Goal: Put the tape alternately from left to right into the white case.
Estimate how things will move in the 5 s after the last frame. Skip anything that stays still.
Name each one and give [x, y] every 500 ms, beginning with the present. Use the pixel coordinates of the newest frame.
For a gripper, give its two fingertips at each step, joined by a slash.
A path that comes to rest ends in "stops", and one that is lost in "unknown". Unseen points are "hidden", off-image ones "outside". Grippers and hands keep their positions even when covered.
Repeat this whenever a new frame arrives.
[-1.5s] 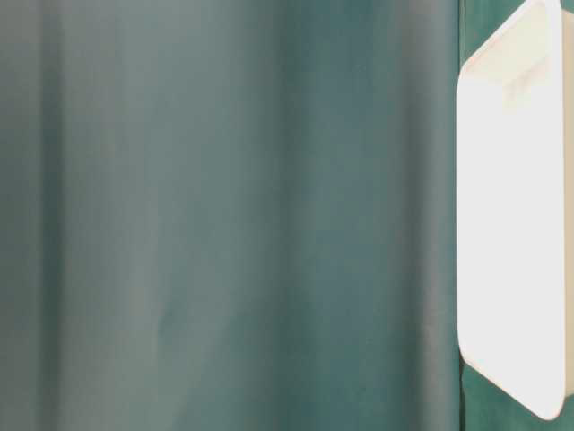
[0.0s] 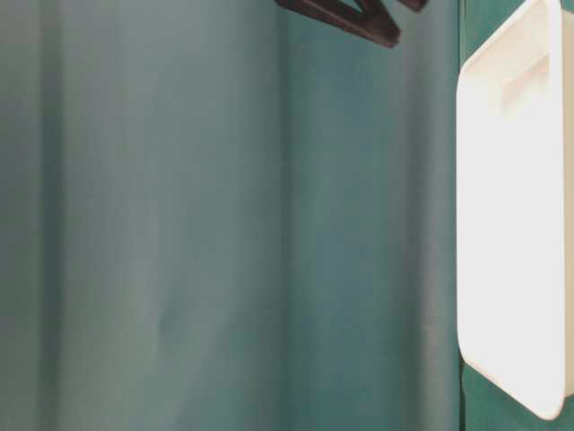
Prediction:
teal tape roll: hidden hidden hidden hidden hidden hidden hidden hidden hidden [494, 95] [438, 119]
robot's right gripper: [407, 2]/[389, 42] [432, 10]/[409, 48] outside/[418, 43] outside/[512, 41] outside/[568, 54] outside outside outside outside [503, 100]/[488, 108] [450, 128]/[440, 127]

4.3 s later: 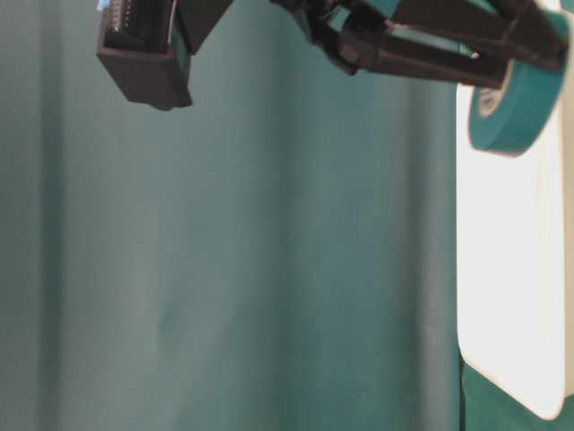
teal tape roll: [519, 84] [450, 113] [447, 118] [460, 117] [474, 115] [487, 120] [503, 126] [512, 129] stops
robot's right gripper: [536, 71]/[519, 85] [459, 123]/[448, 124] [462, 128]/[452, 125] [485, 129]/[475, 124] [486, 132]/[477, 126] [491, 136]/[470, 123] [495, 138]/[468, 121] [471, 143]/[445, 129] [478, 117]/[445, 121] [503, 77]/[459, 106] [562, 20]/[514, 62]

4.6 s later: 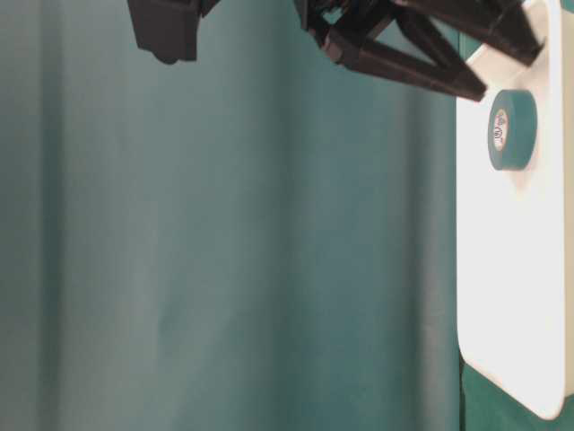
robot's left gripper: outside outside outside outside outside outside outside outside outside outside [539, 279]/[544, 281]
robot's right gripper: [521, 60]/[473, 96] [568, 14]/[519, 57] [569, 14]/[519, 56] [567, 17]/[518, 60] [567, 18]/[517, 61] [572, 13]/[521, 57] outside/[525, 54] stops

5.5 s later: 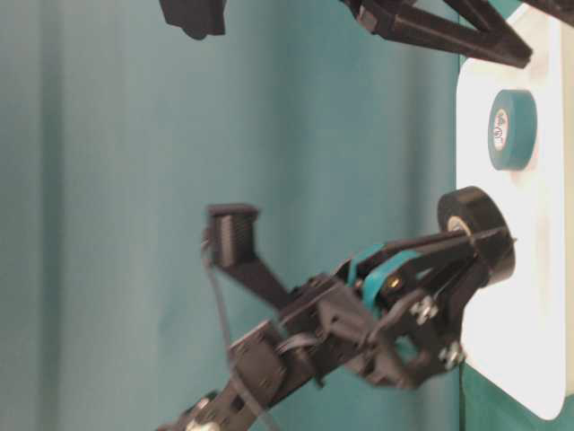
black tape roll: [476, 236] [495, 203] [520, 202] [529, 207] [534, 210] stops
robot's left gripper: [481, 231]/[485, 232] [501, 190]/[505, 191] [522, 194]/[526, 194] [498, 194]/[548, 195] [494, 192]/[540, 193] [477, 198]/[523, 205] [489, 230]/[545, 259] [548, 271]/outside [565, 325]/outside [570, 322]/outside [570, 322]/outside
robot's right gripper: [567, 17]/[518, 62] [570, 14]/[521, 60] [570, 14]/[521, 60] [571, 14]/[522, 60] outside/[526, 55] outside/[526, 55] outside/[527, 55] outside/[526, 55] outside/[526, 55] outside/[530, 52] outside/[572, 14]

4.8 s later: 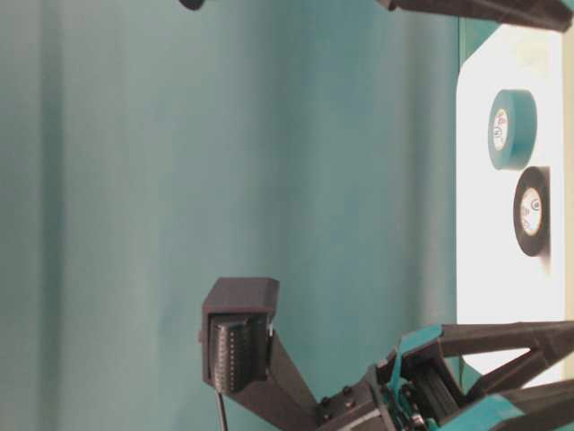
blue tape roll: hidden hidden hidden hidden hidden hidden hidden hidden [520, 148] [488, 164] [459, 184]
robot's left gripper: [570, 322]/outside [569, 321]/outside [570, 321]/outside [570, 321]/outside outside outside outside outside outside outside outside
robot's right gripper: outside/[559, 27] outside outside outside outside outside outside outside [519, 156]/[499, 160] [464, 183]/[449, 180] [430, 199]/[421, 191]

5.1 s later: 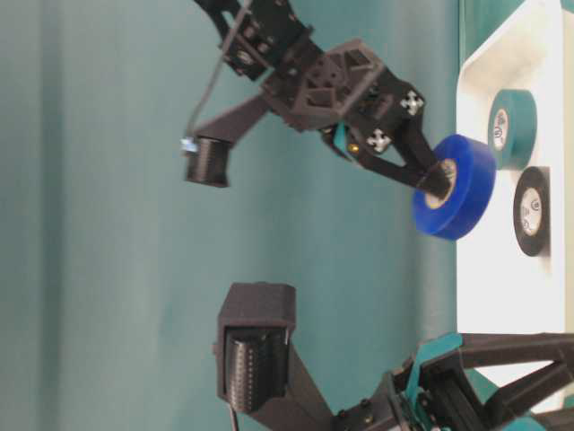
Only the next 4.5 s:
blue tape roll: [455, 187] [460, 198] [466, 202] [473, 206] [487, 209] [509, 213] stops
robot's right gripper: [434, 197]/[425, 189] [442, 205]/[435, 194] [454, 215]/[448, 204] [456, 213]/[449, 202] [459, 220]/[445, 196] [461, 223]/[444, 194] [457, 208]/[439, 181] [446, 179]/[426, 163] [477, 137]/[446, 142] [526, 90]/[483, 114]

